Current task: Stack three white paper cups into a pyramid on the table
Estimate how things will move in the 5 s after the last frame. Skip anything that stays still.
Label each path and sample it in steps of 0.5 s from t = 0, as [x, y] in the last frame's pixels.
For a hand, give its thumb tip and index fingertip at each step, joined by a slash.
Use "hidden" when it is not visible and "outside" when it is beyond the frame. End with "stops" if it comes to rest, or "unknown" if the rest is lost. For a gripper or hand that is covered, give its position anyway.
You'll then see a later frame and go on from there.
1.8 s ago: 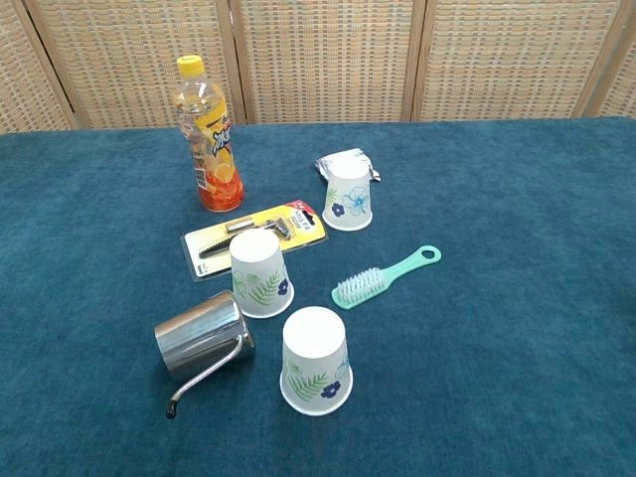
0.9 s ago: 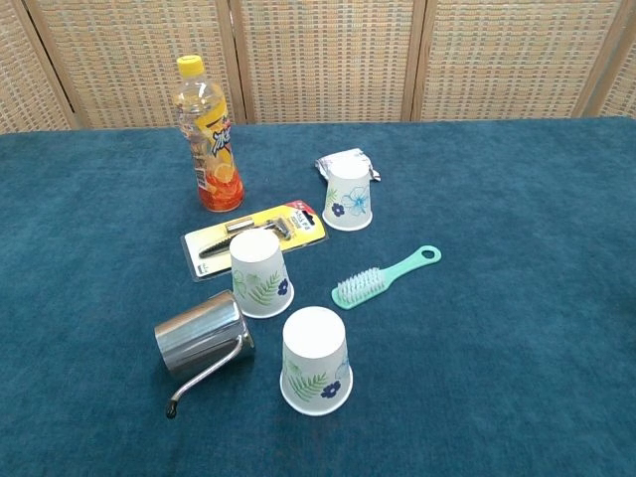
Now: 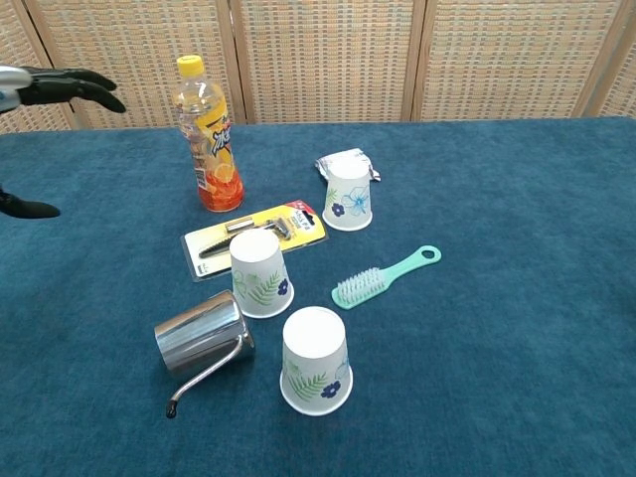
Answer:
white floral paper cup: [260, 273] [260, 273] [260, 273] [261, 273] [262, 270] [270, 249] [336, 223] [410, 242] [431, 273] [417, 306] [389, 331]
left robot hand: [59, 212]/[124, 110] [159, 233]/[224, 158] [208, 263]/[271, 201] [238, 267]/[289, 217] [244, 269]/[279, 232] [251, 249]/[282, 212] [315, 225]/[347, 183] [388, 245]/[423, 196] [409, 276]/[450, 227] [396, 309]/[442, 263] [369, 334]/[415, 291]

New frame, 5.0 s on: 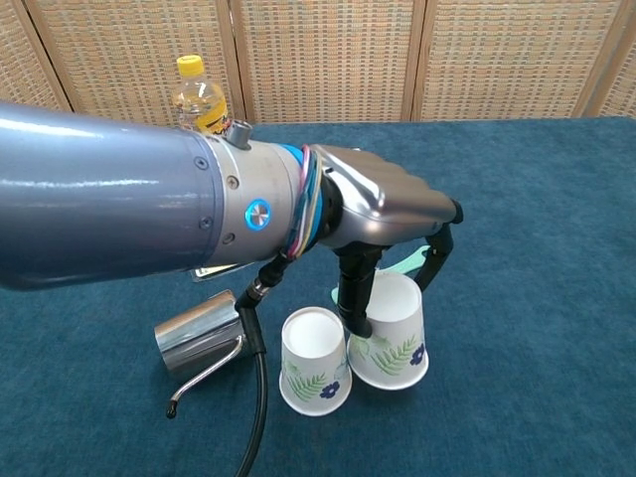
white floral paper cup: [389, 331] [396, 367] [386, 375] stops
left robot hand: [369, 334]/[415, 291] [358, 347]/[409, 301] [353, 291]/[410, 231] [196, 214]/[250, 132] outside outside outside outside outside outside outside
right robot hand: outside outside outside outside outside [634, 189]/[604, 82] [507, 193]/[471, 91] [361, 194]/[322, 103] [355, 196]/[323, 126] [361, 205]/[336, 150] [366, 208]/[346, 162]

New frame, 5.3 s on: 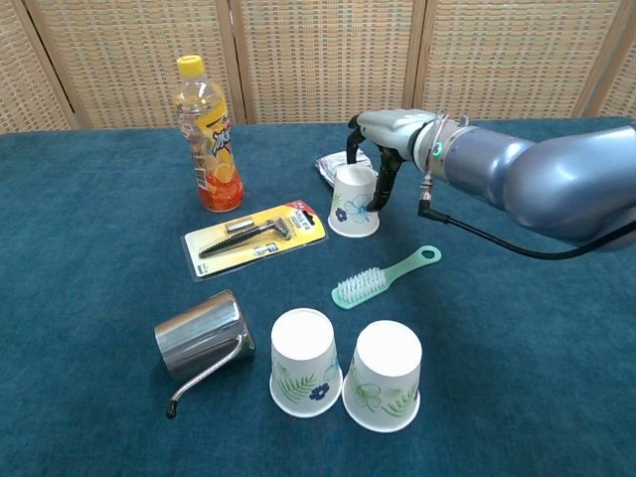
white floral paper cup: [355, 202] [355, 203] [367, 184] [389, 161] [439, 166] [469, 191] [469, 226] [451, 254] [420, 276] [388, 293] [369, 302]
right robot hand: [368, 209]/[352, 165] [366, 210]/[350, 167] [378, 193]/[363, 147] [404, 172]/[384, 118] [461, 181]/[432, 113] [499, 212]/[463, 132] [502, 250]/[464, 167] [484, 279]/[445, 196] [454, 300]/[414, 218] [420, 316]/[380, 232] [401, 324]/[362, 243]

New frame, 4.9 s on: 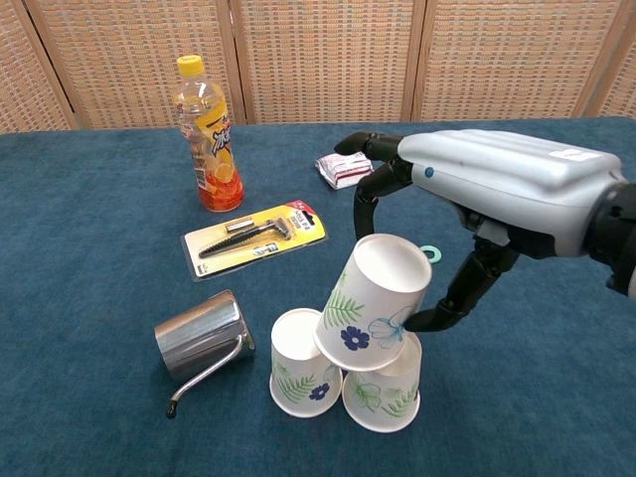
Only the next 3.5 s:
white floral paper cup: [373, 302] [361, 303] [356, 306] stops
right robot hand: [404, 325]/[365, 243] [395, 325]/[350, 238] [395, 329]/[335, 231] [417, 313]/[347, 200] [495, 287]/[426, 173] [590, 252]/[533, 132] [634, 243]/[630, 124] outside

